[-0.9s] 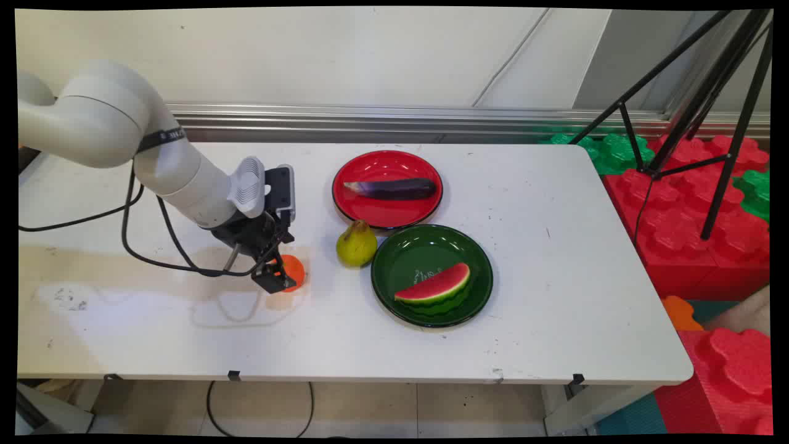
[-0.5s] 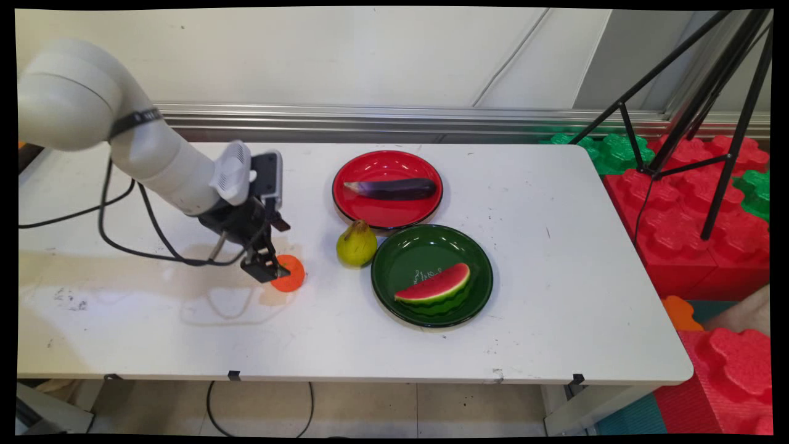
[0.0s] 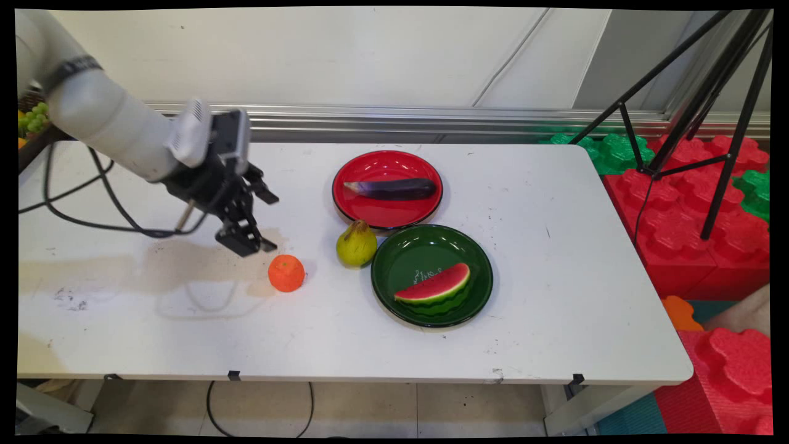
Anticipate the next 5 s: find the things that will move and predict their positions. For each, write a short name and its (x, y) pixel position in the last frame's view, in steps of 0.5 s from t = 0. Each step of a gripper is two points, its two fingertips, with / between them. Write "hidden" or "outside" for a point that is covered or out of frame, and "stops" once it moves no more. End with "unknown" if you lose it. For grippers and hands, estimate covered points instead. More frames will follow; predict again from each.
purple eggplant: (392, 189) (392, 189) (392, 189) (392, 189) (392, 189) (392, 189) (392, 189) (392, 189) (390, 185) (386, 174) (381, 164)
black robot gripper: (275, 248)/(276, 200) (268, 206)/(265, 158) (276, 170)/(269, 123) (305, 147)/(293, 104) (335, 144)/(321, 103) (362, 159)/(350, 121) (375, 175)/(365, 142) (388, 191)/(380, 163) (395, 197)/(388, 171) (391, 185)/(385, 161) (388, 174)/(382, 152)

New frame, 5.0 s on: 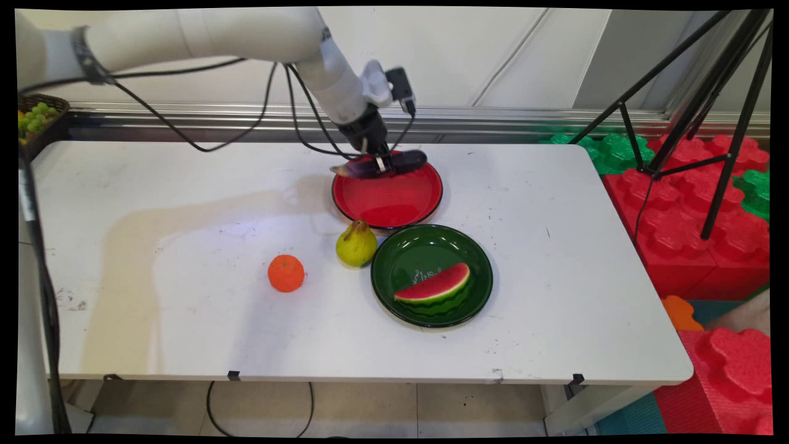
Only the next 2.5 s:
purple eggplant: (381, 164) (339, 157) (296, 151) (262, 151) (261, 178) (266, 198)
black robot gripper: (388, 174)/(382, 152) (350, 166)/(341, 144) (311, 159)/(299, 137) (280, 158)/(266, 136) (278, 184)/(265, 163) (284, 204)/(272, 183)

